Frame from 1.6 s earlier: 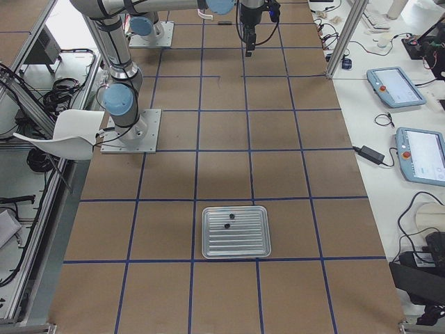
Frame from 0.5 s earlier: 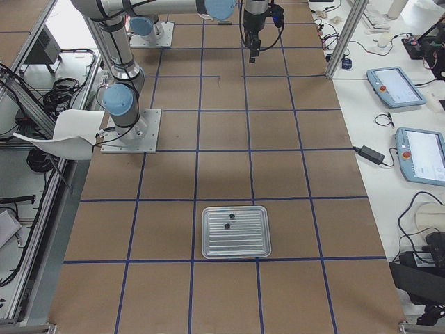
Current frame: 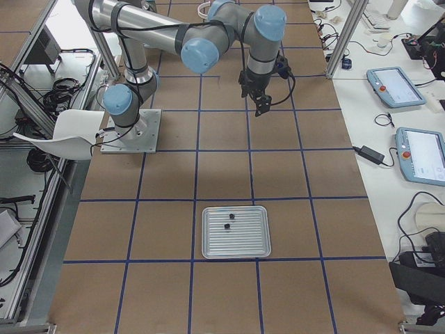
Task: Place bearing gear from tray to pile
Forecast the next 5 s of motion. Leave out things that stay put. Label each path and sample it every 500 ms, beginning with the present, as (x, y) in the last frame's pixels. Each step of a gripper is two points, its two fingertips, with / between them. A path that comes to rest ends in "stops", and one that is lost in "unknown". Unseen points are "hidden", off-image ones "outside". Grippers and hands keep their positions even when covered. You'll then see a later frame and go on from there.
small black bearing gear: (232, 216) (232, 216) (232, 216) (232, 216) (232, 216) hidden hidden hidden (242, 154) (241, 123) (240, 91)
robot's right gripper: (245, 97)/(258, 114) (239, 154)/(260, 168) (239, 202)/(262, 209) (234, 210)/(256, 214) (225, 214)/(246, 217) (226, 215)/(244, 218) (232, 216)/(237, 217) (239, 193)/(242, 194) (242, 151)/(245, 153) (246, 103)/(249, 105) (244, 72)/(246, 73)

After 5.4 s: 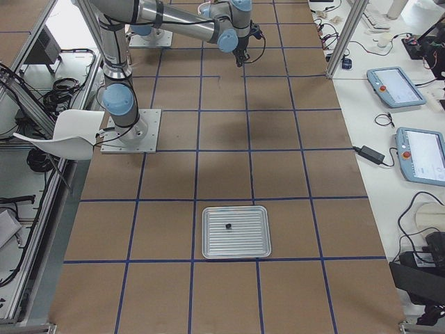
small black bearing gear: (239, 65) (236, 68) (234, 71) (232, 73) (232, 73) (232, 73) hidden hidden hidden hidden (237, 68)
small black bearing gear: (228, 226) (228, 226) (228, 226) (228, 226) (228, 226) (228, 226) (228, 226) (228, 226) (231, 223) (236, 218) (241, 213)
robot's left gripper: outside outside outside outside (235, 5)/(234, 14) (239, 42)/(237, 50) (236, 63)/(235, 73) (232, 67)/(232, 78) (232, 68)/(232, 78) (232, 72)/(232, 76) (235, 69)/(235, 73)
robot's right gripper: (238, 64)/(240, 65) (235, 64)/(237, 66) (239, 59)/(246, 67) (247, 65)/(256, 77) (251, 93)/(256, 108) (241, 142)/(249, 160) (229, 190)/(240, 209) (227, 208)/(238, 226) (225, 215)/(234, 231) (228, 221)/(230, 225) (231, 213)/(233, 216)

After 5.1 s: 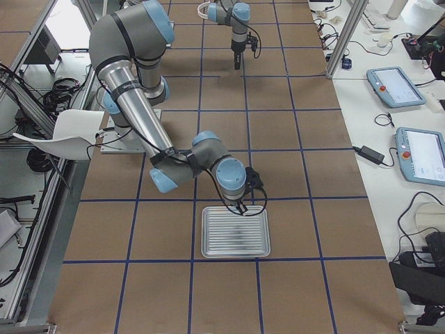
small black bearing gear: (237, 68) (240, 44) hidden hidden hidden hidden hidden hidden hidden hidden hidden
small black bearing gear: (243, 212) (249, 148) (251, 98) (249, 68) (243, 71) (241, 73) stops
robot's left gripper: (237, 66)/(237, 69) (242, 39)/(242, 42) (238, 20)/(237, 23) (231, 10)/(231, 12) (223, 10)/(223, 12) (222, 9)/(222, 11) (231, 6)/(230, 9) (243, 15)/(241, 21) (248, 39)/(246, 47) (244, 60)/(244, 70) (241, 67)/(242, 76)
robot's right gripper: (235, 202)/(237, 204) (246, 141)/(248, 144) (250, 84)/(251, 87) (249, 65)/(249, 67) (243, 70)/(244, 72) (248, 60)/(251, 68) (256, 47)/(257, 59) (249, 39)/(250, 52) (252, 40)/(254, 54) stops

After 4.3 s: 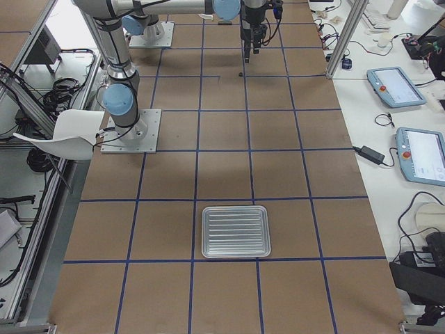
robot's left gripper: (247, 54)/(247, 63) (241, 66)/(243, 75) (241, 69)/(242, 76) (243, 70)/(243, 72) (250, 37)/(250, 39) (245, 15)/(244, 16) (230, 9)/(229, 11) (223, 12)/(223, 13) (222, 13)/(221, 15) (223, 13)/(222, 14) (228, 4)/(226, 9)

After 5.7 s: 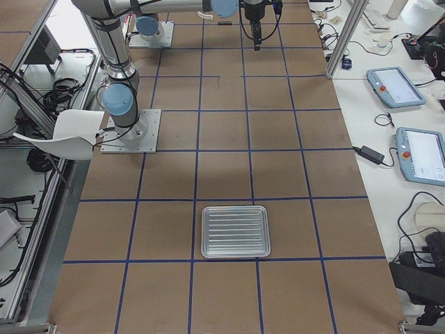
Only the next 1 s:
robot's left gripper: outside/(242, 7) outside/(242, 4) outside

